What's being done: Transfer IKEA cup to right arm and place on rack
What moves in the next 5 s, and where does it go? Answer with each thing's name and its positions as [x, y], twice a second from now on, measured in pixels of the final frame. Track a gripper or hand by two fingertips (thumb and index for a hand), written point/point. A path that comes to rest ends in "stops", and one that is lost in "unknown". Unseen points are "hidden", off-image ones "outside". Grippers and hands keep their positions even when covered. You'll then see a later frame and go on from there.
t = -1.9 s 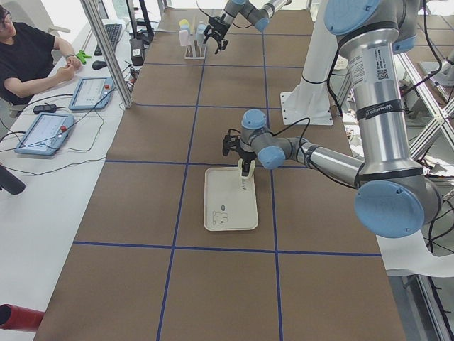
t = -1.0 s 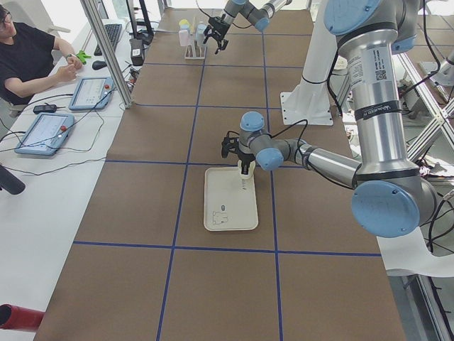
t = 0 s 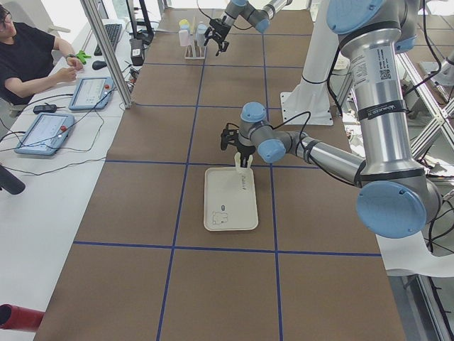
pale cream cup: [243, 163] hidden hidden hidden [237, 76] [239, 75] [241, 74] [243, 73] [247, 73] stops
robot's left gripper: [242, 165]/[243, 165] [232, 137]/[232, 136] [230, 103]/[230, 102] [234, 88]/[234, 88] [233, 87]/[233, 86] [232, 88]/[232, 88] [238, 83]/[238, 83] [242, 81]/[242, 81] [245, 82]/[245, 81] stops
robot's right gripper: [217, 55]/[206, 46] [221, 61]/[209, 53] [232, 76]/[219, 70] [242, 82]/[229, 78] [250, 83]/[235, 80] [253, 81]/[237, 78] [254, 81]/[238, 79] [254, 81]/[238, 79] [254, 81]/[238, 79] [254, 81]/[239, 79] [252, 82]/[241, 81]

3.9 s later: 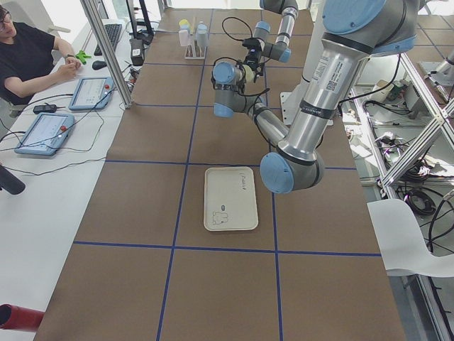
pale cream cup: [247, 73] [247, 73] [247, 74] [246, 74] [239, 73] [231, 73] [224, 57] [218, 37] [212, 17] [209, 13] [205, 12]
hand in image (with wristwatch) on the left: [70, 66]/[75, 69] [70, 66]/[75, 69] [70, 66]/[75, 69] [70, 66]/[75, 70] [70, 66]/[76, 70] [70, 66]/[76, 70] [57, 61]/[61, 65] [40, 54]/[40, 59] [22, 48]/[20, 53] [23, 34]/[20, 36] [27, 19]/[24, 19]
hand in image (bare wrist) on the right: [74, 64]/[77, 67] [74, 64]/[77, 67] [73, 63]/[77, 67] [73, 63]/[77, 66] [73, 63]/[77, 66] [73, 62]/[77, 65] [72, 66]/[77, 70] [72, 72]/[76, 76] [71, 78]/[76, 82] [70, 78]/[74, 81] [68, 77]/[72, 80]
robot's left gripper: [245, 82]/[245, 81] [246, 83]/[246, 82] [246, 83]/[246, 83] [245, 86]/[245, 79] [240, 94]/[238, 76] [229, 101]/[226, 83] [212, 109]/[213, 93] [197, 126]/[205, 112] [188, 146]/[198, 131] [180, 167]/[192, 151] [179, 172]/[190, 155]
robot's right gripper: [254, 81]/[238, 79] [254, 81]/[239, 79] [252, 82]/[241, 81] [252, 83]/[241, 81] [246, 83]/[235, 81] [236, 80]/[226, 75] [228, 64]/[218, 59] [220, 45]/[210, 41] [215, 14]/[206, 12] outside outside

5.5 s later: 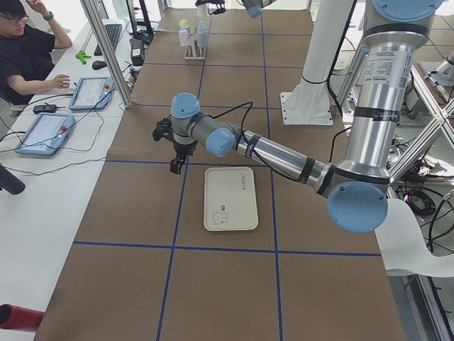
pale cream cup: [202, 11] [202, 15] [202, 17] [202, 19] [202, 20] [202, 21] [201, 22] [201, 24] stops
hand in image (with wristwatch) on the left: [31, 3]/[27, 0] [33, 4]/[29, 0] [35, 4]/[29, 1] [34, 3]/[28, 0] [33, 2]/[27, 0] [33, 2]/[27, 0] [33, 2]/[28, 0] [37, 2]/[31, 0] stops
hand in image (bare wrist) on the right: [67, 76]/[70, 79] [69, 67]/[73, 70] [70, 60]/[74, 63] stops
robot's right gripper: [203, 2]/[196, 4] [203, 5]/[197, 7] [203, 8]/[197, 11] [203, 8]/[197, 11] [203, 9]/[197, 12] [203, 8]/[197, 11] [203, 9]/[197, 12] [203, 9]/[197, 13] [203, 9]/[197, 13] [201, 10]/[194, 14] [201, 6]/[192, 7]

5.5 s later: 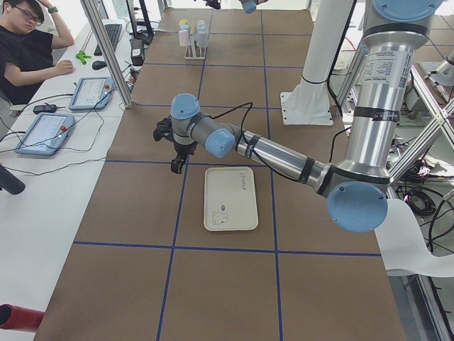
robot's left gripper: [180, 172]/[191, 155] [180, 172]/[191, 155] [180, 172]/[191, 155] [180, 174]/[191, 157] [174, 178]/[185, 160] [155, 221]/[169, 201] [163, 276]/[179, 251] [183, 281]/[191, 253] [183, 257]/[191, 231] [182, 245]/[191, 220] [182, 245]/[191, 220]
robot's right gripper: [206, 4]/outside [209, 7]/outside [217, 14]/[210, 4] [225, 10]/[223, 3] [227, 8]/[227, 1] stops

